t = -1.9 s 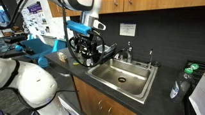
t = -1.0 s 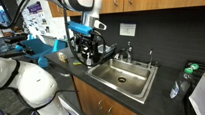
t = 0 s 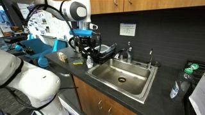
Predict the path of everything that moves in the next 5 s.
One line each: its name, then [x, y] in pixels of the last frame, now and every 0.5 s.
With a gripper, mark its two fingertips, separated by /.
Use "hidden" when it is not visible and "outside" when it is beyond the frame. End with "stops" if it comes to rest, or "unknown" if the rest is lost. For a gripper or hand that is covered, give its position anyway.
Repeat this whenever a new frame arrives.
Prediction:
gripper: [91, 53]/[81, 52] [86, 52]/[76, 52] [83, 51]/[74, 52] [83, 50]/[74, 51] [80, 51]/[71, 52] [79, 53]/[71, 54] [79, 54]/[71, 55] [79, 54]/[71, 55] [79, 54]/[71, 55] [78, 56]/[70, 57] [78, 58]/[70, 59]

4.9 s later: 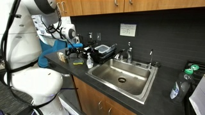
gripper: [78, 57]/[70, 59] [79, 58]/[72, 60] [81, 59]/[74, 61] [82, 59]/[75, 62] [82, 57]/[76, 60] [81, 58]/[75, 60] [81, 58]/[74, 61] [81, 59]/[74, 61] [81, 60]/[74, 63] [81, 61]/[75, 63] [82, 62]/[78, 63]

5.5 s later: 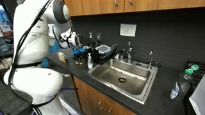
yellow and green sponge: [80, 62] [80, 62] [80, 62] [79, 61] [77, 59] [75, 58] [74, 57] [73, 57] [73, 57] [72, 58] [73, 61]
gripper: [81, 62]/[80, 63] [81, 62]/[79, 62] [80, 62]/[79, 62] [79, 61]/[78, 61] [78, 59]/[77, 59] [76, 57]/[74, 57] [74, 56]/[72, 56] [73, 56]/[72, 56] [72, 56]/[71, 56] [72, 57]/[70, 57] [72, 60]/[71, 60]

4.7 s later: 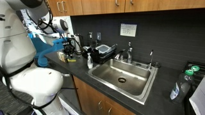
yellow and green sponge: [72, 59] [74, 62] [77, 65] [79, 67] [83, 68] [89, 68] [97, 68] [104, 68] [109, 68] [113, 70] [114, 69]
gripper: [72, 58]/[70, 58] [74, 61]/[72, 61] [76, 63]/[75, 63] [78, 65]/[77, 65] [83, 66]/[82, 66] [89, 66]/[88, 66] [96, 66]/[95, 66] [103, 66]/[102, 66] [109, 67]/[107, 67] [112, 69]/[111, 69] [112, 68]/[111, 68]

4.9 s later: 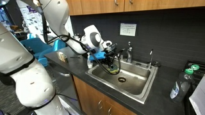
yellow and green sponge: [114, 69] [112, 70] [110, 71] [108, 72] [106, 73] [106, 74] [106, 76] [107, 79] [109, 82] stops
gripper: [112, 68]/[111, 68] [112, 68]/[111, 68] [109, 69]/[108, 69] [108, 72]/[106, 72] [106, 72]/[105, 72] [106, 73]/[105, 73] [106, 75]/[105, 75] [107, 77]/[106, 77] [108, 79]/[107, 79] [107, 81]/[106, 80] [106, 80]/[105, 79]

